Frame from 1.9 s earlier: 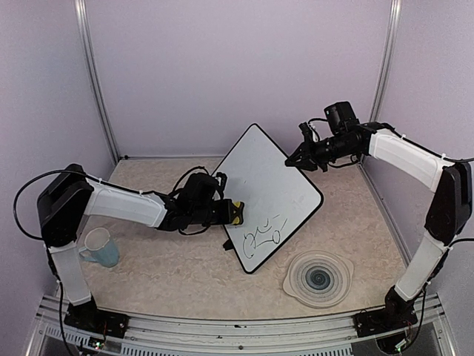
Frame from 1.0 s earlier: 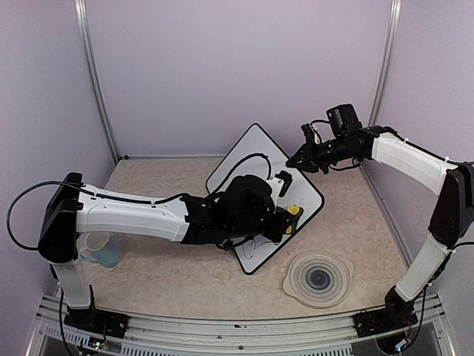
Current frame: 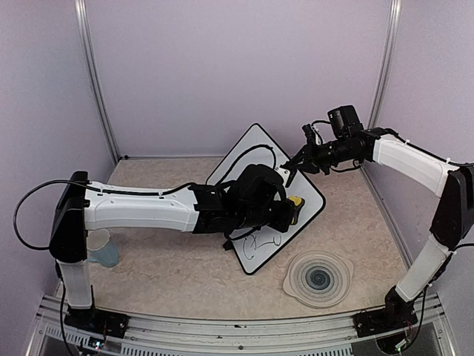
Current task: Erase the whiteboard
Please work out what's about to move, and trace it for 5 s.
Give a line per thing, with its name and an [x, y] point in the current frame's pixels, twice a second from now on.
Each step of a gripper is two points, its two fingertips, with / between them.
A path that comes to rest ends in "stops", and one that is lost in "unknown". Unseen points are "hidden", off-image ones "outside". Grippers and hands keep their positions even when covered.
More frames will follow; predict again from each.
yellow and black eraser: [295, 210] [266, 211] [237, 212] [247, 218] [286, 238] [252, 248] [264, 242] [262, 245] [249, 248] [243, 233] [245, 230]
robot's left gripper: [291, 209]/[295, 210] [242, 220]/[246, 221] [228, 220]/[231, 219] [241, 223]/[244, 223] [282, 236]/[286, 237] [247, 249]/[250, 250] [252, 245]/[255, 246] [260, 244]/[263, 245] [247, 255]/[250, 256] [236, 238]/[239, 238] [243, 225]/[246, 225]

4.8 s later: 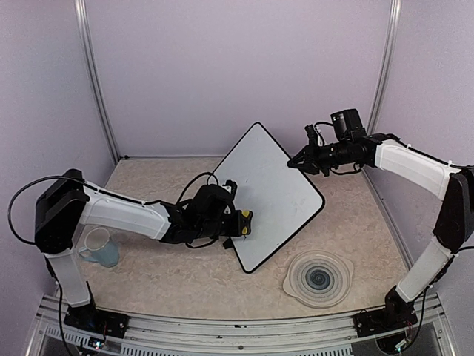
yellow and black eraser: [246, 222] [244, 240] [271, 235] [280, 236] [268, 245] [283, 234] [272, 251] [246, 228] [231, 217] [240, 199] [243, 178]
robot's left gripper: [243, 222]/[246, 222] [239, 246]/[242, 247] [274, 220]/[277, 221] [281, 235]/[284, 236] [253, 250]/[256, 252] [288, 227]/[291, 229] [268, 250]/[272, 252] [250, 238]/[253, 239] [225, 218]/[228, 217] [245, 210]/[248, 210] [238, 168]/[241, 167]

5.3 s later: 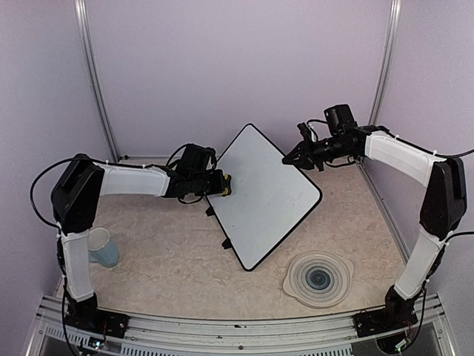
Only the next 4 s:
yellow and black eraser: [224, 185] [261, 168] [215, 184] [228, 196] [209, 186] [197, 244] [191, 256] [185, 254] [184, 253]
robot's left gripper: [224, 185]/[227, 184] [258, 166]/[261, 166] [212, 184]/[215, 183] [226, 195]/[229, 194] [207, 183]/[210, 182] [195, 244]/[198, 244] [188, 254]/[207, 255] [178, 251]/[207, 249] [173, 248]/[200, 242]
robot's right gripper: [283, 162]/[284, 163] [283, 162]/[283, 163] [283, 162]/[284, 163] [282, 162]/[284, 163] [283, 160]/[293, 168] [315, 139]/[327, 150] [316, 151]/[329, 163] [319, 151]/[331, 163] [322, 153]/[334, 166]

